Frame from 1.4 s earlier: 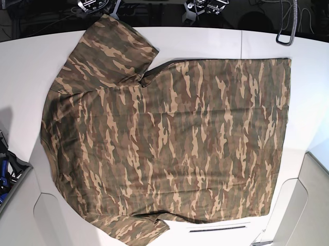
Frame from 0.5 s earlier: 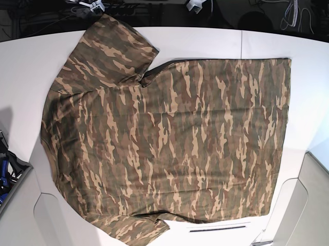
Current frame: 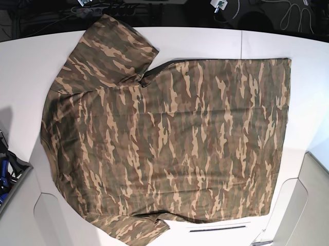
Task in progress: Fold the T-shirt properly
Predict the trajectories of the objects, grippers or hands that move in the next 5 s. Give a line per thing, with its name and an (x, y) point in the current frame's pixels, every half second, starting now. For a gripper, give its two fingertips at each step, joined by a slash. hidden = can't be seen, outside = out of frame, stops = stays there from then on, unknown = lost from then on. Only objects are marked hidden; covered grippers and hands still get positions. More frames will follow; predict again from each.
robot's left gripper: outside (213, 1)/(213, 1) (242, 22)/(241, 22) (256, 38)/(254, 37) (261, 44)/(247, 41) (285, 51)/(266, 48) (310, 69)/(294, 71) (301, 70)/(286, 74) (275, 66)/(264, 65) (267, 65)/(266, 65) (270, 73)/(269, 73)
robot's right gripper: outside outside (91, 26)/(91, 27) (60, 55)/(50, 57) (70, 51)/(52, 54) (94, 49)/(77, 51) (95, 50)/(79, 51) (98, 50)/(82, 52) (101, 50)/(84, 51) (99, 49)/(86, 50) (90, 51)/(90, 51)

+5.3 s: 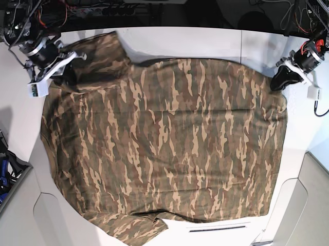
camouflage T-shirt: (159, 139) (159, 157) (159, 170) (159, 176) (159, 177) (159, 177) (159, 177) (159, 177) (158, 175) (154, 161) (147, 141)
robot's left gripper: (271, 88)/(270, 88) (280, 122)/(279, 122) (281, 140)/(280, 140) (281, 155)/(275, 155) (280, 146)/(271, 149) (289, 133)/(278, 138) (279, 129)/(267, 134) (273, 132)/(273, 132) (278, 141)/(277, 141) (276, 119)/(275, 119) (271, 95)/(270, 95)
robot's right gripper: (73, 83)/(73, 83) (63, 125)/(62, 125) (67, 154)/(67, 154) (71, 176)/(71, 176) (78, 174)/(65, 170) (32, 151)/(22, 143) (48, 133)/(39, 125) (61, 138)/(59, 137) (59, 136)/(59, 135) (49, 118)/(49, 118) (40, 86)/(39, 85)

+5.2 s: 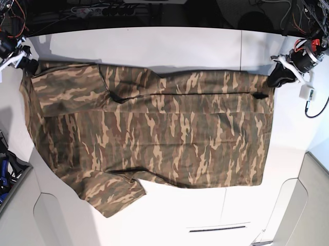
camouflage T-shirt: (144, 131) (142, 119) (141, 116) (141, 116) (141, 116) (141, 116) (141, 116) (143, 116) (144, 116) (141, 109) (137, 100)
robot's left gripper: (268, 86)/(268, 86) (264, 67)/(263, 67) (266, 68)/(259, 65) (305, 86)/(297, 85) (311, 122)/(302, 120) (291, 144)/(277, 142) (286, 142)/(275, 146) (269, 146)/(259, 150) (257, 148)/(256, 149) (257, 158)/(257, 158) (264, 140)/(263, 140)
robot's right gripper: (35, 73)/(34, 73) (33, 59)/(32, 59) (34, 60)/(27, 57) outside (1, 149)/outside (27, 165)/(18, 161) (35, 144)/(26, 139) (59, 151)/(51, 146) (61, 147)/(61, 147) (56, 155)/(55, 155) (38, 129)/(37, 129)

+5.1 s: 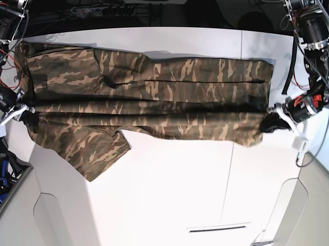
camouflage T-shirt: (136, 98) (134, 94) (134, 93) (134, 93) (135, 93) (136, 90) (136, 83) (136, 76) (135, 69) (135, 67) (135, 67)
robot's left gripper: (262, 131)/(261, 131) (257, 108)/(257, 108) (257, 109)/(257, 108) (258, 109)/(257, 109) (255, 110)/(255, 110) (256, 110)/(255, 110) (250, 111)/(249, 110) (261, 101)/(260, 101) (266, 78)/(265, 77) (274, 77)/(262, 70) (285, 82)/(267, 75)
robot's right gripper: (35, 125)/(35, 125) (37, 109)/(33, 108) (32, 145)/(23, 141) (60, 150)/(51, 147) (77, 149)/(77, 149) (66, 148)/(65, 148) (33, 107)/(33, 107) (31, 85)/(30, 85) (36, 73)/(35, 73) (45, 67)/(37, 63) (17, 86)/(17, 86)

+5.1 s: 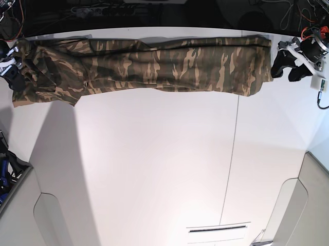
camouflage T-shirt: (135, 67) (139, 67) (140, 72) (140, 76) (131, 78) (117, 76) (118, 76) (116, 77) (111, 79) (95, 92) (94, 106)
robot's left gripper: (288, 81)/(271, 75) (276, 68)/(261, 65) (260, 69)/(258, 68) (276, 98)/(275, 97) (216, 92)/(214, 90) (172, 95)/(170, 93) (148, 91)/(133, 75) (151, 93)/(136, 78) (207, 102)/(190, 94) (201, 84)/(185, 76) (160, 66)/(147, 59)
robot's right gripper: (21, 90)/(21, 90) (65, 82)/(65, 82) (68, 83)/(68, 83) (52, 92)/(52, 92) (42, 91)/(42, 91) (31, 90)/(26, 87) (49, 83)/(41, 80) (56, 82)/(55, 82) (38, 86)/(37, 85) (17, 121)/(16, 121) (42, 140)/(40, 140)

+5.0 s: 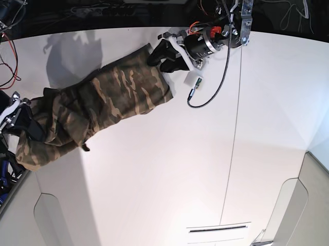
camouflage T-shirt: (94, 106) (126, 95) (131, 95) (133, 95) (133, 95) (132, 94) (136, 89) (138, 87) (139, 85) (140, 83) (141, 82)
robot's left gripper: (160, 66)/(147, 59) (160, 68)/(146, 61) (157, 63)/(145, 55) (161, 69)/(147, 57) (213, 92)/(197, 85) (167, 89)/(162, 84) (147, 77)/(143, 74) (156, 69)/(152, 66) (159, 79)/(155, 75) (152, 72)/(148, 68) (138, 62)/(135, 60)
robot's right gripper: (42, 140)/(40, 140) (132, 111)/(131, 112) (173, 81)/(161, 95) (145, 114)/(130, 128) (84, 146)/(83, 146) (79, 146)/(79, 146) (94, 127)/(94, 127) (107, 115)/(106, 115) (96, 144)/(95, 144) (108, 153)/(108, 153) (138, 138)/(138, 138)

